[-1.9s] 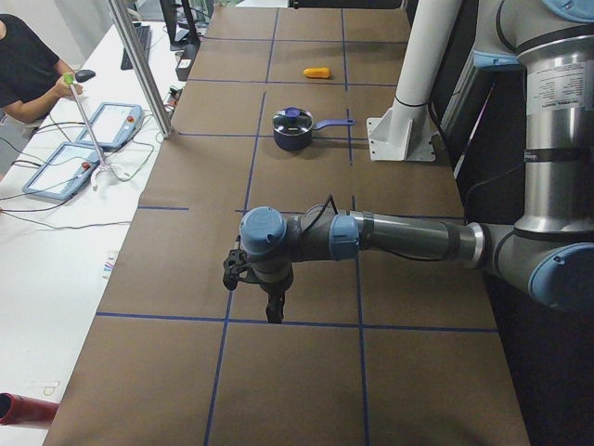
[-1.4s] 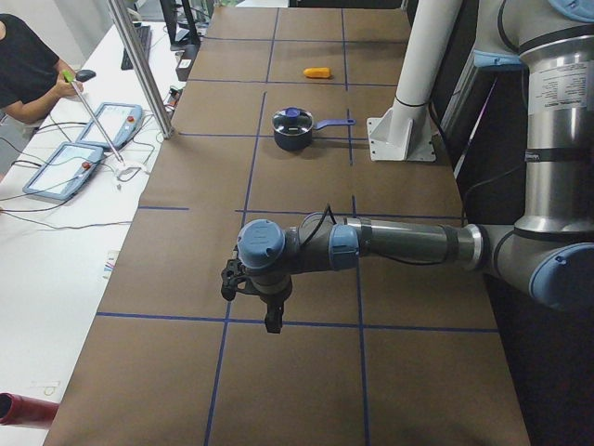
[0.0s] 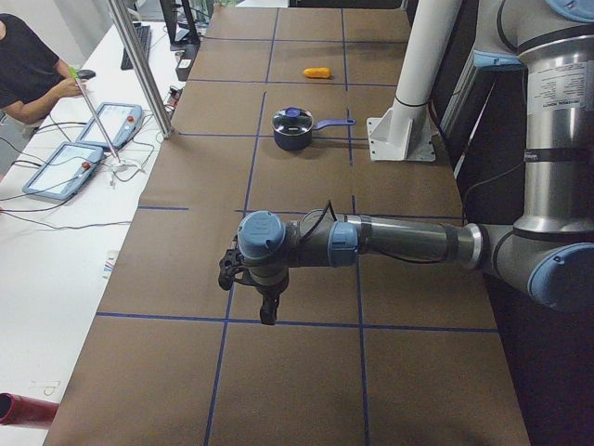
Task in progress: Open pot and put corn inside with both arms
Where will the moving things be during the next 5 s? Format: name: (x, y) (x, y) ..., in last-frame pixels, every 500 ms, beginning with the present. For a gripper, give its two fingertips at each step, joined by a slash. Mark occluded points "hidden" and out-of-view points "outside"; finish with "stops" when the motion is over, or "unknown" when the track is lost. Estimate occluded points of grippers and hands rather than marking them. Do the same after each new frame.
glass lid with blue knob: (292, 119) (292, 119) (292, 119) (292, 119) (292, 119) (292, 119) (292, 121) (293, 132) (293, 144) (293, 156) (294, 176)
robot's left gripper: (274, 317)/(280, 283) (274, 249)/(281, 220) (296, 159)/(299, 138) (301, 127)/(302, 110) (298, 119)/(297, 104) (293, 119)/(291, 105) (292, 122)/(290, 108) (292, 119)/(291, 109) (292, 116)/(290, 105) (291, 159)/(292, 147) (292, 183)/(292, 171)

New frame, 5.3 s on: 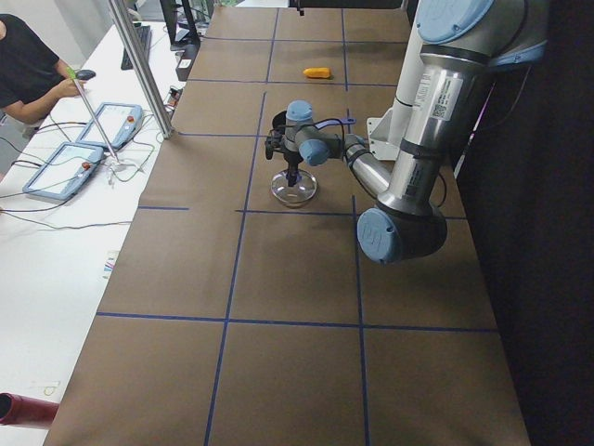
yellow corn cob: (316, 72) (316, 72) (316, 72) (316, 72) (317, 72) (317, 71) (313, 77) (305, 92) (296, 102) (289, 110) hidden
robot's left gripper: (292, 186)/(292, 173) (290, 180)/(291, 161) (293, 176)/(292, 156) stops
robot's right gripper: (303, 16)/(300, 11) (304, 24)/(303, 18) (305, 48)/(306, 40) (313, 68)/(315, 60) (316, 74)/(317, 66) (318, 75)/(318, 71) (316, 76)/(316, 73) (307, 98)/(308, 95) (298, 110)/(299, 107) (295, 114)/(296, 111) (296, 115)/(298, 107)

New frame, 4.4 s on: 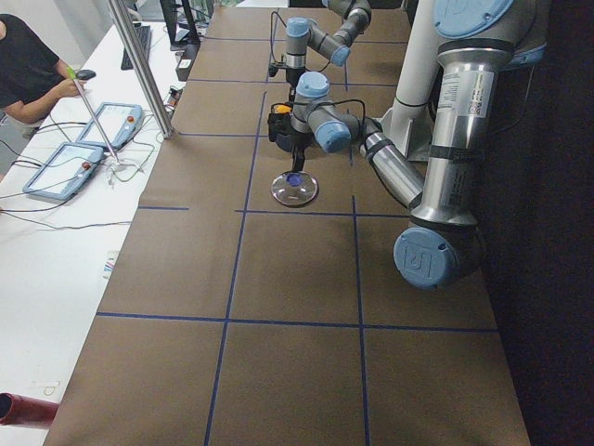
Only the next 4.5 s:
yellow corn cob: (289, 110) hidden hidden (293, 133) stops
robot's left gripper: (295, 172)/(294, 151) (295, 173)/(294, 152) (288, 187)/(292, 167) (258, 226)/(271, 205) (237, 287)/(254, 259) (254, 308)/(265, 275) (256, 305)/(267, 272) (263, 303)/(274, 271) (268, 306)/(277, 273) (272, 305)/(281, 273)
robot's right gripper: (295, 114)/(296, 110) (296, 115)/(298, 108) (291, 97)/(294, 89) (293, 50)/(295, 44) (300, 16)/(298, 9) (306, 1)/outside stops

